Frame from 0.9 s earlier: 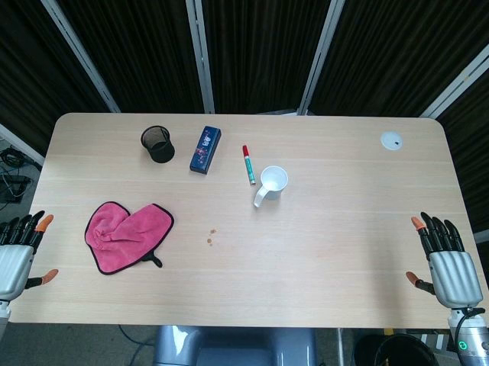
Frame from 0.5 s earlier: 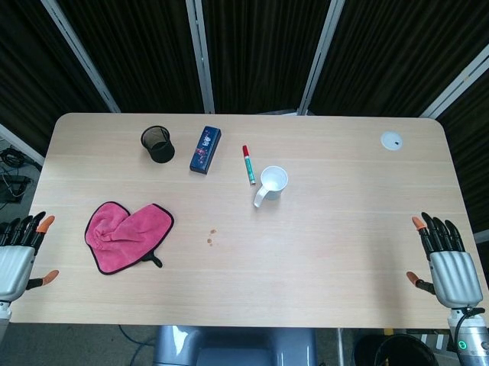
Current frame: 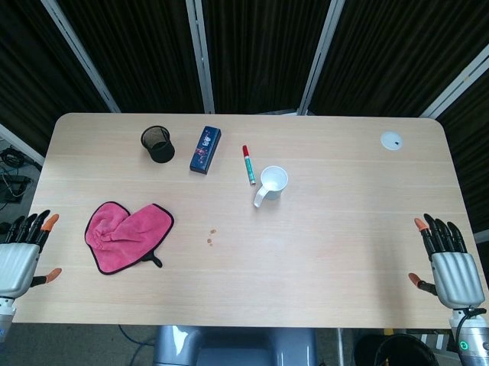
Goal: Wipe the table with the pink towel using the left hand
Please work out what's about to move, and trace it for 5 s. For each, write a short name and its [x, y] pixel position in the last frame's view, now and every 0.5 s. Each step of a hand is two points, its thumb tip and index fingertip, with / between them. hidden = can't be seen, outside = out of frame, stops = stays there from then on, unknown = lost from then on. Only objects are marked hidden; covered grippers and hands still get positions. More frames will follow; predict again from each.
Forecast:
pink towel: [128, 237] [128, 237] [129, 237] [141, 235] [192, 241] [231, 248] [224, 241] [204, 230] [232, 249] [239, 250] [187, 222]
left robot hand: [61, 269]/[58, 215] [87, 260]/[95, 220] [106, 253]/[114, 223] [121, 248]/[128, 228] [174, 252]/[182, 231] [219, 258]/[228, 235] [213, 252]/[222, 230] [192, 242]/[201, 221] [220, 260]/[229, 238] [228, 261]/[237, 239] [174, 235]/[182, 213]
right robot hand: [410, 274]/[416, 219] [410, 274]/[416, 219] [413, 273]/[422, 217] [414, 272]/[425, 217] [415, 271]/[427, 216] [417, 270]/[430, 214] [414, 271]/[425, 215] [413, 272]/[423, 216] [418, 271]/[430, 216] [418, 271]/[430, 215] [413, 272]/[423, 216]

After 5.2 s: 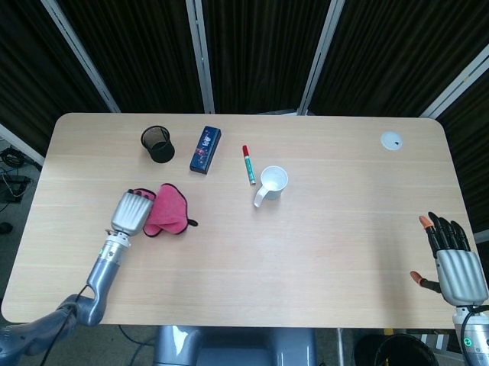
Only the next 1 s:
pink towel: [159, 210] [140, 213] [135, 222]
left robot hand: [144, 224]/[152, 202] [121, 226]/[128, 189] [95, 244]/[89, 195]
right robot hand: [411, 272]/[420, 217] [405, 274]/[411, 218] [401, 274]/[405, 219]

